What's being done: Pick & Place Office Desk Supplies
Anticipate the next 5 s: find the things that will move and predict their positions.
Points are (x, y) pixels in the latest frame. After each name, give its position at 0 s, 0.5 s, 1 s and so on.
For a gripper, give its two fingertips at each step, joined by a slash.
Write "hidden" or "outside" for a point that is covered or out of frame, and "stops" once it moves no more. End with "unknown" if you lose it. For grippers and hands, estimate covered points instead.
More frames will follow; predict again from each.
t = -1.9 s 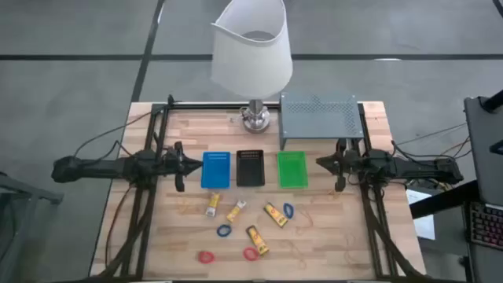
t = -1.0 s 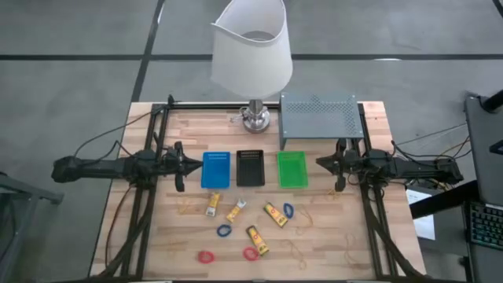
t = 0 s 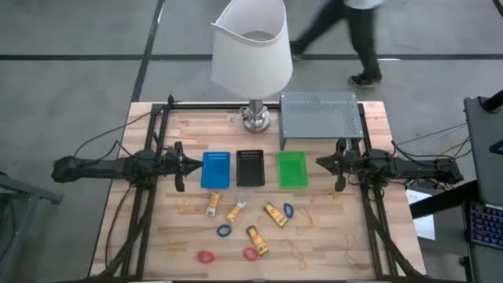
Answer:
robot's left gripper: (203, 164)/(203, 165) (203, 164)/(203, 165) (203, 164)/(203, 165) (203, 164)/(203, 165) (203, 164)/(203, 165) (203, 164)/(203, 165) (203, 164)/(203, 165) (203, 165)/(204, 166) (202, 158)/(202, 159) (198, 153)/(198, 154) (204, 153)/(205, 154)
robot's right gripper: (316, 162)/(316, 161) (319, 163)/(319, 162) (339, 169)/(338, 167) (327, 158)/(327, 156) (310, 151)/(310, 149) (302, 151)/(302, 150) (289, 152)/(289, 151) (279, 154)/(279, 152) stops

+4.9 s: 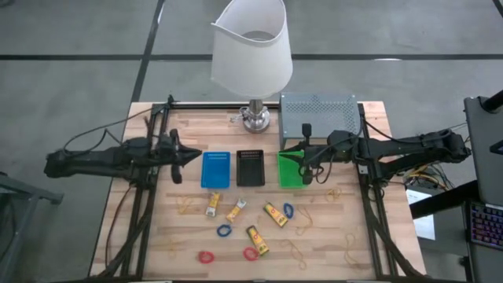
robot's left gripper: (202, 152)/(202, 153) (201, 157)/(202, 158) (188, 176)/(190, 177) (184, 182)/(192, 187) (185, 196)/(191, 203) (186, 200)/(191, 206) (185, 201)/(190, 207) (186, 202)/(189, 205) (189, 204)/(189, 204) (190, 199)/(190, 199) (192, 185)/(192, 185)

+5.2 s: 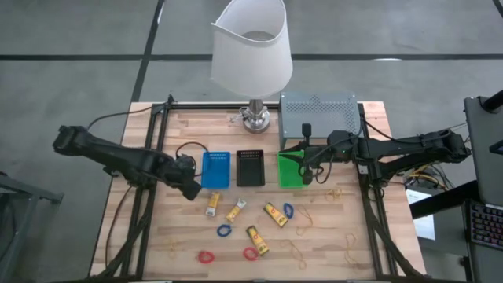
yellow rubber band: hidden hidden (202, 150) (208, 158) (213, 165) (217, 171) (219, 172) hidden hidden (218, 174) (218, 174)
robot's left gripper: (190, 184)/(190, 184) (193, 168)/(193, 168) (202, 147)/(202, 147) (207, 152)/(207, 152) (211, 162)/(211, 162) (212, 167)/(212, 167) (216, 173)/(216, 173) (216, 177)/(216, 177) (215, 176)/(218, 179) (217, 173)/(222, 179) (216, 163)/(221, 170)

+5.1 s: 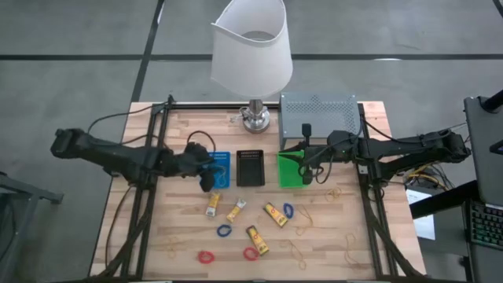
robot's left gripper: (217, 161)/(221, 169) (216, 166)/(220, 174) (219, 171)/(224, 178) (220, 176)/(225, 184) (215, 185)/(219, 192) (207, 196)/(210, 204) (193, 207)/(197, 214) (184, 215)/(189, 221) (175, 235)/(179, 242) (169, 235)/(172, 243) (171, 233)/(173, 241)

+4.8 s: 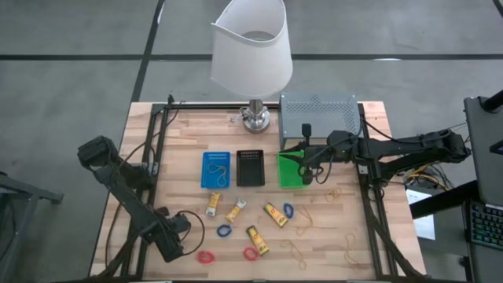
yellow rubber band: hidden hidden hidden hidden hidden (201, 215) (205, 200) (210, 193) (215, 180) (218, 164) (219, 165)
robot's left gripper: (170, 234)/(173, 242) (172, 234)/(174, 241) (173, 237)/(173, 238) (174, 239)/(174, 239) (182, 231)/(182, 231) (196, 215)/(196, 215) (202, 195)/(202, 195) (209, 188)/(209, 188) (212, 178)/(212, 178) (214, 158)/(214, 158) (212, 162)/(212, 162)

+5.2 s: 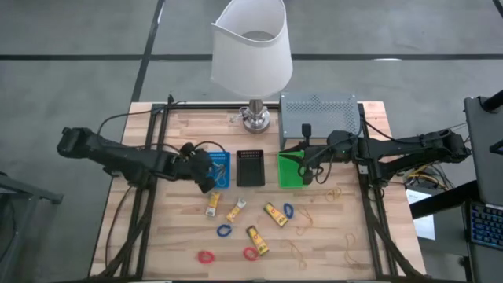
robot's left gripper: (212, 164)/(212, 164) (214, 173)/(214, 173) (215, 174)/(216, 175) (217, 172)/(220, 179) (216, 173)/(219, 180) (215, 185)/(217, 193) (223, 187)/(222, 196) (214, 170)/(213, 181) (212, 166)/(211, 176) stops
robot's right gripper: (279, 155)/(279, 153) (279, 155)/(279, 153) (279, 155)/(279, 153) (279, 155)/(279, 153) (279, 155)/(279, 153) (279, 155)/(279, 153) (279, 155)/(279, 153) (279, 154)/(279, 152) (279, 158)/(279, 157) (290, 169)/(290, 168) (305, 172)/(304, 171)

